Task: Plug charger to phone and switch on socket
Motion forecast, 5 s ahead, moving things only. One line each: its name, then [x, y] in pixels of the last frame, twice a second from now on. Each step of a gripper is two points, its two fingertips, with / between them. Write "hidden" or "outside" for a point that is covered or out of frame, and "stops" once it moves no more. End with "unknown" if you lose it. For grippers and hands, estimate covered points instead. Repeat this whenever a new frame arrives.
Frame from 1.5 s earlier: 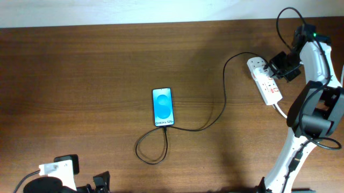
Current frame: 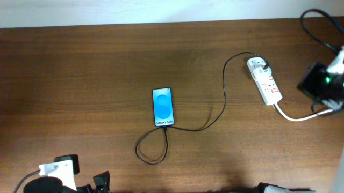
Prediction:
robot's left gripper: [74, 180]/[108, 174] [74, 180]/[108, 174] [74, 180]/[108, 174] [74, 180]/[108, 174] [74, 180]/[108, 174] [74, 180]/[108, 174] [74, 180]/[108, 174] [74, 180]/[108, 174] [68, 168]/[103, 162] [81, 132]/[113, 132] [95, 121]/[123, 123]
robot's right gripper: [305, 87]/[305, 87] [301, 124]/[314, 128] [291, 184]/[332, 191] outside [257, 131]/[295, 119] [243, 113]/[271, 109] [243, 116]/[269, 116] stops

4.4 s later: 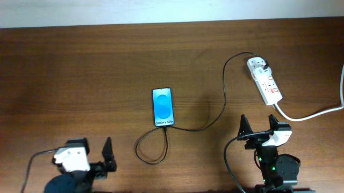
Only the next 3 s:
robot's left gripper: [75, 140]/[109, 138] [93, 121]/[122, 123] [89, 122]/[118, 122] stops

